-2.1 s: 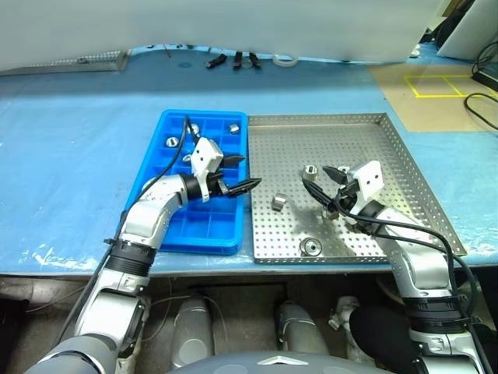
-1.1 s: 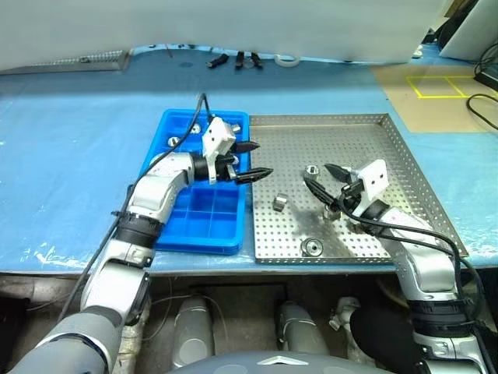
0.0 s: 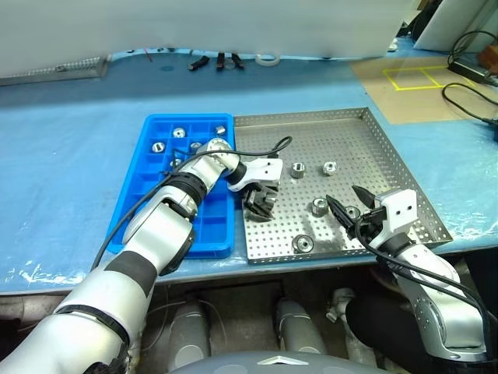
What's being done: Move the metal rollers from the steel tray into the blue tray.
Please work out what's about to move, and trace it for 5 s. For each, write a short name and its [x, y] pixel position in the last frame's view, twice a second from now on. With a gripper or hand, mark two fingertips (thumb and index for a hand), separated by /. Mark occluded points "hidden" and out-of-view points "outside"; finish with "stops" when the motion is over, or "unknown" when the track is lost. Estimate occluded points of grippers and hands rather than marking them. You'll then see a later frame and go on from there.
metal roller: [267, 203] [265, 196] [262, 189] [241, 179] [214, 170] [188, 161] [189, 165] hidden [144, 184] [143, 186] [142, 188]
metal roller: [303, 244] [302, 244] [301, 244] [309, 248] [320, 254] [331, 259] [330, 258] [315, 251] [299, 243] stops
metal roller: [320, 206] [318, 206] [318, 206] hidden hidden hidden hidden [336, 215] [316, 206] stops
metal roller: [351, 215] [350, 214] [348, 214] hidden hidden hidden hidden [365, 228] [345, 215] stops
metal roller: [298, 170] [297, 170] [296, 170] hidden hidden hidden hidden [320, 178] hidden hidden hidden
metal roller: [330, 168] [329, 168] [328, 168] hidden hidden hidden [377, 189] hidden [325, 168] stops
left gripper: [272, 218]/[277, 195] [271, 210]/[274, 191] [270, 203]/[271, 186] [249, 188]/[247, 174] [223, 175]/[214, 164] [198, 162]/[182, 153] [224, 158]/[204, 144] [302, 171]/[291, 147] [325, 213]/[321, 187] [322, 212]/[318, 193] [318, 212]/[315, 199]
right gripper: [326, 195]/[352, 185] [322, 193]/[347, 183] [316, 189]/[341, 178] [294, 179]/[316, 165] [264, 171]/[282, 154] [234, 164]/[247, 142] [253, 161]/[270, 142] [315, 161]/[342, 149] [353, 181]/[387, 174] [351, 197]/[385, 189] [350, 214]/[382, 204]

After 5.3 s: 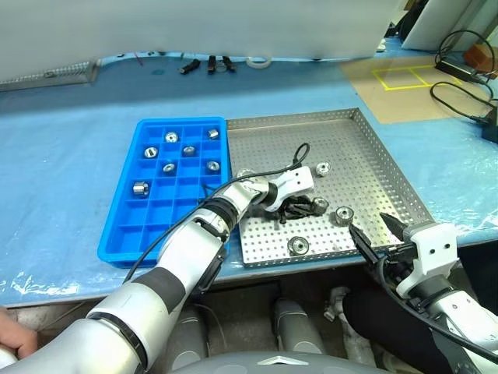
metal roller: [141, 189] [138, 191] [140, 190] [140, 191] [141, 191] [143, 191] [144, 191] [145, 192] [149, 188] hidden [189, 171]
metal roller: [298, 245] [297, 245] [299, 246] [298, 246] [299, 246] [303, 245] [307, 241] [309, 231] [277, 178] [220, 165] [172, 191]
metal roller: [319, 206] [325, 214] [328, 216] [327, 216] [328, 216] [331, 217] [331, 217] [331, 217] [342, 222] [364, 234] [372, 241]
metal roller: [343, 216] [343, 216] [346, 217] [346, 217] [347, 217] [349, 218] [350, 218] [350, 217] [361, 224] [381, 237] hidden
metal roller: hidden [288, 170] [291, 172] [291, 172] [291, 172] [294, 173] [294, 173] [295, 173] [300, 174] hidden hidden
metal roller: [323, 169] [320, 168] [323, 169] [322, 168] [323, 169] [326, 170] [326, 170] [326, 170] [338, 174] [363, 183] hidden
left gripper: [316, 212]/[313, 203] [307, 219]/[307, 211] [289, 238]/[296, 218] [291, 252]/[306, 223] [289, 258]/[307, 228] [293, 257]/[309, 229] [299, 252]/[311, 229] [301, 241]/[310, 221] [275, 189]/[274, 170] [227, 172]/[213, 161] [180, 198]/[164, 188]
right gripper: [349, 224]/[380, 213] [344, 222]/[375, 212] [337, 218]/[366, 206] [337, 225]/[365, 212] [338, 227]/[367, 216] [337, 229]/[366, 217] [334, 229]/[362, 218] [328, 231]/[354, 217] [298, 199]/[317, 176] [264, 186]/[277, 163] [248, 183]/[257, 158]

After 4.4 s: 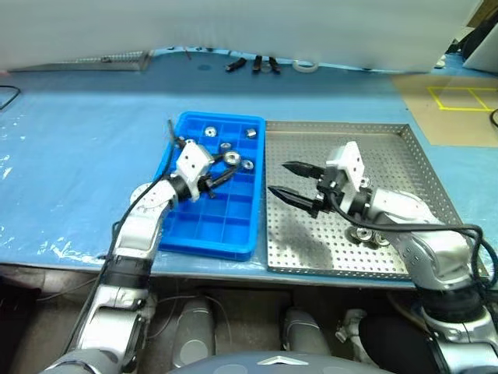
metal roller: hidden [188, 171] [197, 169] [200, 168] [200, 167] [176, 173] [164, 177] [160, 179] [155, 181] stops
metal roller: [232, 159] [173, 189] [169, 199] [174, 205] hidden [152, 220] [149, 221] [146, 224] [142, 227] stops
metal roller: [362, 233] [371, 240] [375, 246] [375, 247] [374, 245] [357, 230] [346, 221] [342, 220] [337, 219] stops
metal roller: [381, 237] hidden hidden hidden hidden [369, 228] [364, 224] [360, 223] stops
metal roller: hidden hidden hidden hidden hidden [315, 175] [312, 174] [313, 171] [314, 168] [339, 178] hidden
metal roller: [363, 183] hidden hidden hidden hidden [349, 176] [345, 174] hidden hidden [349, 185] hidden
left gripper: [238, 166]/[225, 155] [181, 196]/[165, 186] [176, 207]/[160, 196] [182, 208]/[165, 194] [210, 184]/[189, 165] [283, 175]/[265, 157] [314, 182]/[303, 165] [310, 180]/[299, 163] [307, 179]/[295, 162] [314, 174]/[298, 157] [318, 176]/[303, 157]
right gripper: [268, 187]/[282, 164] [249, 183]/[258, 158] [245, 184]/[253, 158] [245, 185]/[253, 159] [252, 175]/[263, 151] [302, 151]/[326, 134] [324, 159]/[356, 145] [325, 168]/[356, 156] [325, 177]/[357, 167] [322, 175]/[353, 164] [319, 172]/[349, 161]
hand of a bystander on the left: outside outside outside outside outside outside [23, 253]/[47, 259] [23, 260]/[46, 266] [23, 266]/[46, 274] outside outside
hand on the right: outside outside outside outside outside outside outside outside [315, 173]/[305, 164] [345, 176]/[333, 167] [404, 193]/[391, 183]

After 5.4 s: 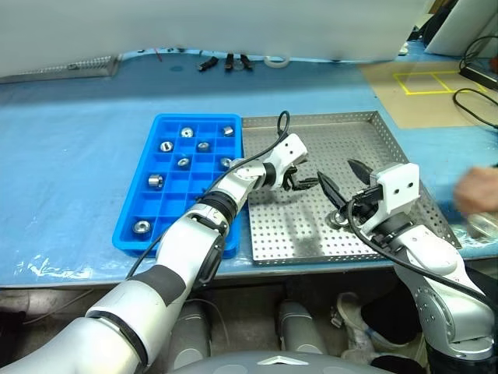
metal roller: [338, 219] [342, 221] [345, 222] hidden hidden [348, 224] [339, 218] [335, 216] [334, 216] [338, 217] [359, 229]
metal roller: [356, 222] hidden hidden hidden hidden [366, 226] [358, 221] [354, 219] [352, 218] [356, 220] hidden
metal roller: hidden hidden hidden [300, 226] [301, 227] [301, 227] [294, 224] [291, 224] [284, 210] [274, 178] [232, 166]
metal roller: hidden hidden [409, 189] hidden hidden [377, 179] [360, 166] [344, 153] [331, 140] [324, 127] [348, 131]
left gripper: [320, 181]/[307, 160] [315, 181]/[302, 160] [309, 177]/[296, 158] [310, 180]/[297, 160] [309, 202]/[305, 179] [308, 225]/[312, 198] [305, 240]/[313, 214] [300, 242]/[306, 219] [298, 226]/[301, 208] [293, 191]/[291, 172] [250, 170]/[241, 155]
right gripper: [317, 171]/[347, 160] [311, 166]/[339, 153] [306, 165]/[333, 152] [309, 169]/[335, 156] [320, 195]/[346, 181] [331, 221]/[356, 205] [329, 269]/[352, 250] [330, 276]/[354, 259] [323, 259]/[347, 241] [316, 224]/[338, 202] [287, 197]/[301, 172]
hand on the left: outside outside [452, 253]/[432, 258] [360, 221]/[325, 213] outside outside outside outside [459, 293]/[441, 283] [441, 310]/[429, 289] [452, 344]/[438, 323]
hand on the right: [464, 213]/[456, 201] outside [411, 193]/[396, 181] [399, 189]/[386, 176] outside outside outside [452, 286]/[443, 290] [463, 295]/[451, 309] [447, 310]/[434, 324] outside

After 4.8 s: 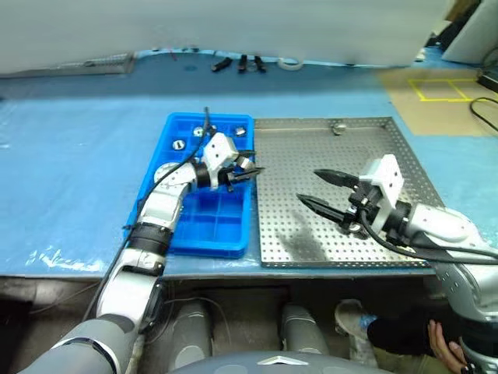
metal roller: [352, 225] [370, 235] [366, 235] [367, 234] [363, 230] [354, 224] [356, 224] [356, 224] [354, 226] [355, 228] hidden
metal roller: hidden [389, 241] [386, 241] [386, 239] [382, 235] [373, 228] [375, 229] [375, 231] [372, 232] [372, 234] hidden
metal roller: [246, 164] [211, 171] [202, 185] [199, 195] [193, 202] [187, 202] [187, 202] [185, 202] [185, 202] [188, 202] [194, 199]
metal roller: [338, 128] [363, 135] hidden hidden hidden [344, 191] [348, 193] [347, 193] [335, 176] [297, 155] [250, 164]
left gripper: [264, 168]/[256, 153] [229, 173]/[218, 159] [219, 186]/[208, 173] [242, 170]/[228, 152] [272, 164]/[259, 142] [288, 176]/[277, 153] [289, 179]/[279, 156] [286, 177]/[276, 154] [279, 176]/[269, 153] [247, 181]/[235, 159] [199, 193]/[185, 173]
right gripper: [296, 195]/[314, 171] [273, 199]/[283, 173] [275, 205]/[286, 180] [290, 198]/[303, 175] [317, 189]/[336, 173] [337, 177]/[363, 172] [330, 178]/[353, 174] [331, 182]/[351, 178] [317, 166]/[334, 162] [274, 149]/[286, 142] [228, 166]/[236, 154]
hand on the right: outside [430, 145]/[412, 129] [372, 146]/[362, 142] outside outside outside outside outside outside outside outside

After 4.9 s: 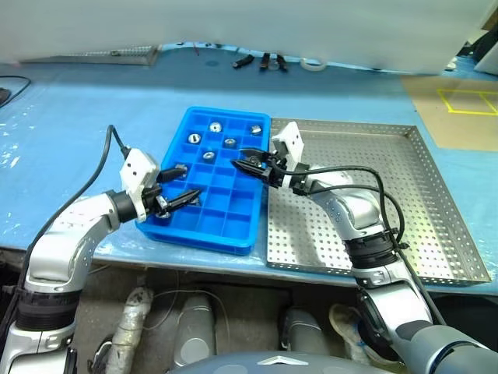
metal roller: [181, 170] [188, 168] [187, 168] hidden hidden hidden hidden hidden hidden [168, 175] [168, 175]
metal roller: hidden [371, 240] [368, 238] hidden [351, 226] [350, 225] [344, 224] [335, 222] [327, 215] [300, 190] [296, 185]
metal roller: hidden [389, 247] [387, 245] hidden [370, 232] [368, 230] [364, 229] [354, 225] [345, 219] [318, 194] [314, 189]
metal roller: [254, 161] [239, 176] [233, 175] [232, 178] hidden hidden hidden hidden hidden hidden hidden
left gripper: [201, 190]/[187, 170] [196, 201]/[180, 182] [205, 199]/[188, 181] [228, 187]/[215, 167] [270, 188]/[259, 165] [275, 189]/[264, 167] [272, 191]/[261, 168] [272, 189]/[260, 167] [275, 186]/[262, 164] [294, 189]/[285, 173] [301, 192]/[294, 177]
right gripper: [231, 161]/[239, 150] [218, 179]/[227, 166] [212, 173]/[228, 159] [244, 153]/[259, 136] [336, 209]/[351, 187] [362, 225]/[376, 203] [359, 232]/[370, 210] [349, 230]/[355, 216] [342, 224]/[348, 210] [313, 200]/[320, 185] [308, 195]/[316, 178]

